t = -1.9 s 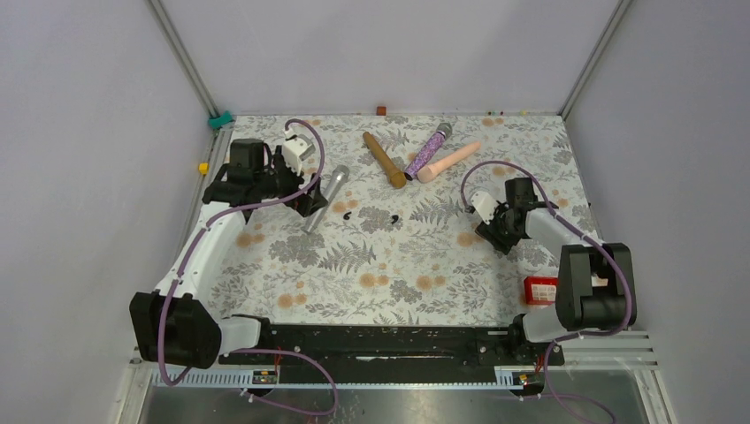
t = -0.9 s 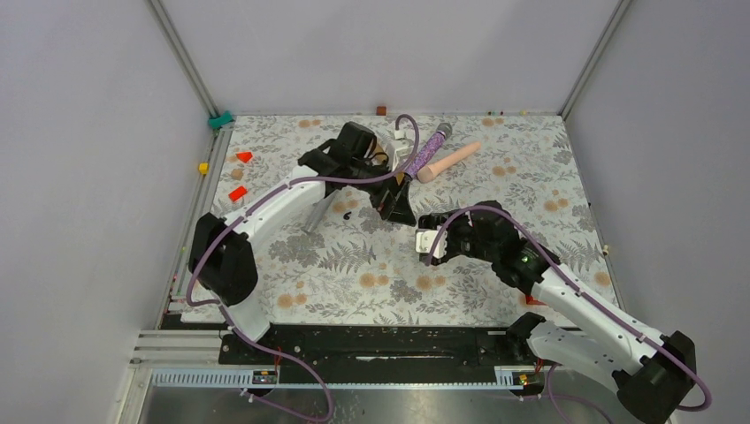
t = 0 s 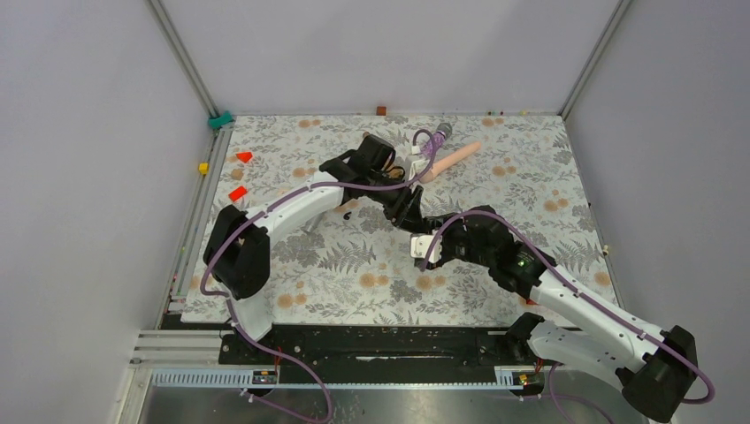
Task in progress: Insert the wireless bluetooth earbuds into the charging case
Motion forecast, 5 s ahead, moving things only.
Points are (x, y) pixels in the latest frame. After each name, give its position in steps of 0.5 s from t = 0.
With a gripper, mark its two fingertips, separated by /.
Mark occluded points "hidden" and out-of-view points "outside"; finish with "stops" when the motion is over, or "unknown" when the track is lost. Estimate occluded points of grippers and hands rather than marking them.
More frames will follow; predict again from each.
black charging case: (420, 224) (415, 224) (405, 218) (414, 227) (417, 227) (415, 228) (411, 229) (413, 225) (417, 217) (414, 228) (408, 229)
robot's left gripper: (420, 225)/(426, 232) (421, 230)/(424, 233) (404, 214)/(403, 222) (412, 227)/(412, 234) (416, 222)/(415, 228) (414, 223)/(414, 230) (414, 224)/(413, 232) (405, 206)/(404, 238) (379, 189)/(385, 218) (400, 228)/(394, 260) (408, 232)/(404, 254)
robot's right gripper: (424, 240)/(425, 219) (424, 239)/(430, 204) (421, 231)/(433, 193) (409, 248)/(413, 217) (414, 239)/(418, 211) (415, 235)/(415, 222) (414, 234)/(414, 224) (419, 234)/(419, 224) (423, 223)/(424, 212) (419, 234)/(419, 223) (412, 235)/(412, 226)

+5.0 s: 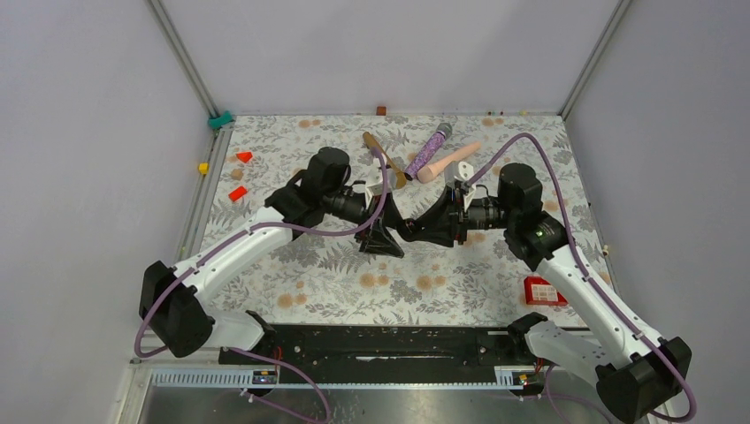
black charging case: (408, 230) (405, 228) (406, 232) (406, 234) (404, 240) (404, 240) (403, 239) (396, 229) (348, 196) (337, 214) (336, 220)
robot's left gripper: (409, 232)/(405, 254) (412, 240)/(410, 252) (412, 242)/(410, 250) (412, 244)/(410, 251) (408, 250)/(406, 258) (407, 251)/(405, 258) (405, 250)/(404, 258) (400, 248)/(398, 256) (349, 206)/(349, 214) (341, 227)/(340, 235) (340, 231)/(339, 240)
robot's right gripper: (411, 235)/(411, 225) (410, 234)/(410, 224) (409, 238)/(409, 228) (409, 240)/(409, 229) (411, 243)/(412, 222) (409, 248)/(410, 219) (409, 239)/(415, 209) (415, 224)/(426, 192) (399, 203)/(414, 183) (394, 208)/(406, 204) (395, 221)/(405, 219)

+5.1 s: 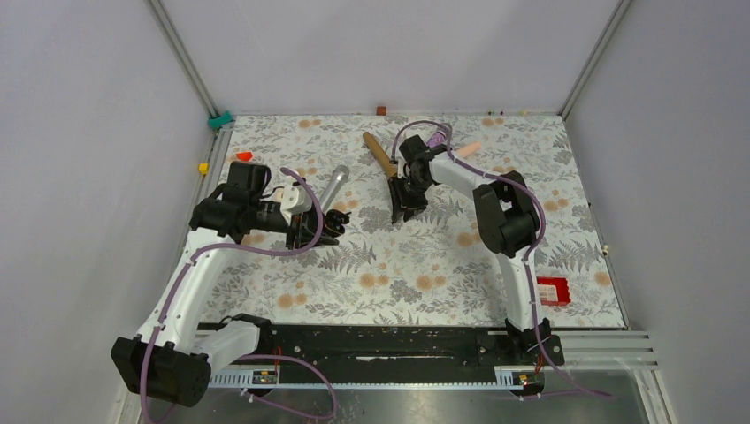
black charging case: (335, 221) (335, 223) (335, 223) (342, 221) (360, 205) (373, 197) (383, 214) (387, 217) stops
first black earbud: (395, 219) (395, 219) (395, 219) hidden hidden (420, 196) (410, 221) (403, 224) (401, 220) stops
robot's left gripper: (340, 231)/(340, 240) (340, 233)/(340, 242) (341, 233)/(340, 242) (347, 234)/(346, 243) (364, 216)/(363, 222) (383, 221)/(383, 227) (394, 226)/(394, 234) (398, 229)/(398, 236) stops
robot's right gripper: (394, 221)/(404, 220) (391, 217)/(399, 217) (392, 217)/(396, 217) (397, 182)/(400, 179) (418, 180)/(421, 175) (424, 187)/(427, 181) (411, 219)/(412, 213) (404, 222)/(405, 216) (400, 218)/(401, 212) stops

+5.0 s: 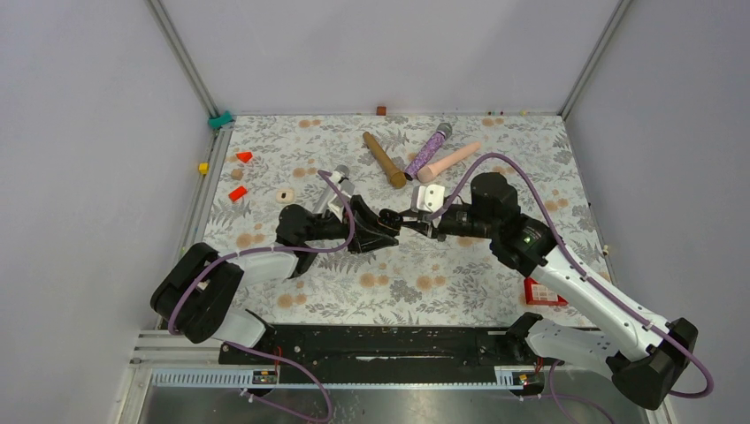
black charging case: (390, 219) (388, 215) (386, 214) (385, 214) (382, 211) (373, 205) (344, 201) (317, 203) (310, 204) stops
robot's left gripper: (400, 233)/(399, 239) (397, 228)/(397, 234) (397, 227)/(396, 234) (396, 226)/(395, 233) (395, 225)/(395, 232) (385, 215)/(385, 223) (343, 196)/(344, 205) (324, 206)/(325, 216) stops
robot's right gripper: (397, 222)/(398, 216) (397, 217)/(398, 211) (395, 215)/(396, 210) (395, 218)/(397, 210) (393, 229)/(395, 219) (400, 225)/(412, 189) (382, 194)/(399, 173) (348, 214)/(362, 204) (338, 226)/(351, 213) (342, 223)/(352, 209) (340, 228)/(345, 212)

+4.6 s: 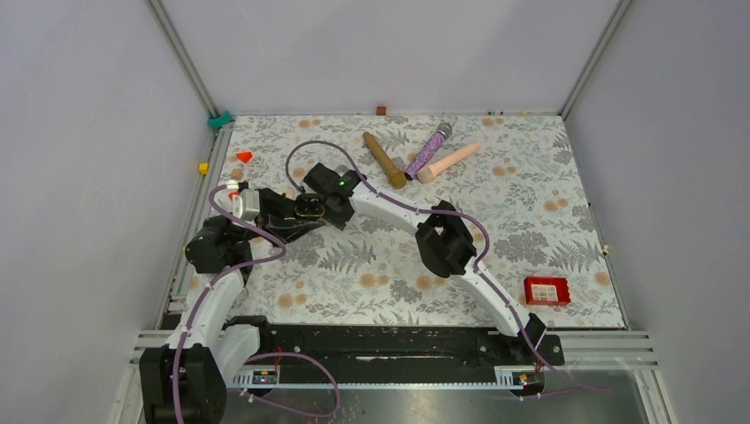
black charging case: (308, 205) (308, 206) (307, 206) (307, 205) (307, 204) (307, 203) (307, 203) (307, 203) (307, 203) (320, 191) (338, 176)
second black earbud: hidden hidden hidden hidden hidden (362, 233) (362, 233) (362, 233) (362, 233) (379, 207) (402, 171)
robot's left gripper: (323, 210)/(324, 219) (322, 209)/(324, 219) (322, 209)/(324, 219) (322, 210)/(324, 219) (322, 209)/(323, 219) (322, 207)/(323, 217) (322, 207)/(324, 216) (322, 207)/(324, 216) (322, 207)/(324, 217) (323, 204)/(325, 213) (347, 185)/(350, 194)
robot's right gripper: (343, 223)/(352, 209) (341, 226)/(346, 210) (344, 220)/(346, 213) (348, 221)/(349, 216) (370, 223)/(372, 219) (362, 235)/(370, 226) (360, 233)/(373, 228) (358, 236)/(370, 233) (362, 235)/(367, 233) (375, 210)/(379, 208) (408, 170)/(413, 165)

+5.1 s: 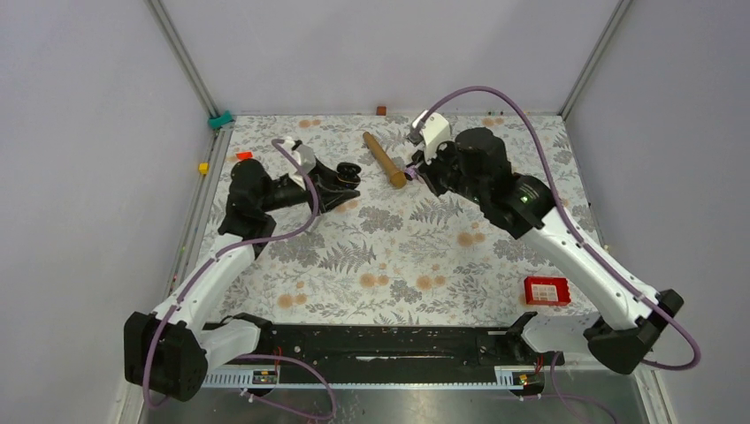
black charging case: (348, 173) (371, 200) (378, 211) (378, 213) (377, 213) (377, 214) (377, 214) (377, 214) hidden hidden hidden
second black earbud: (408, 166) (397, 190) hidden hidden hidden hidden hidden hidden hidden hidden hidden
robot's left gripper: (358, 183)/(360, 191) (381, 214)/(382, 221) (384, 224)/(385, 231) stops
robot's right gripper: (417, 167)/(421, 163) (407, 188)/(410, 183) (392, 204)/(394, 199) (384, 213)/(387, 207) (384, 212)/(386, 206) (383, 211)/(385, 206) (383, 211)/(386, 206) (383, 206)/(386, 201) (382, 209)/(384, 204) (380, 212)/(382, 207) (376, 219)/(380, 209)

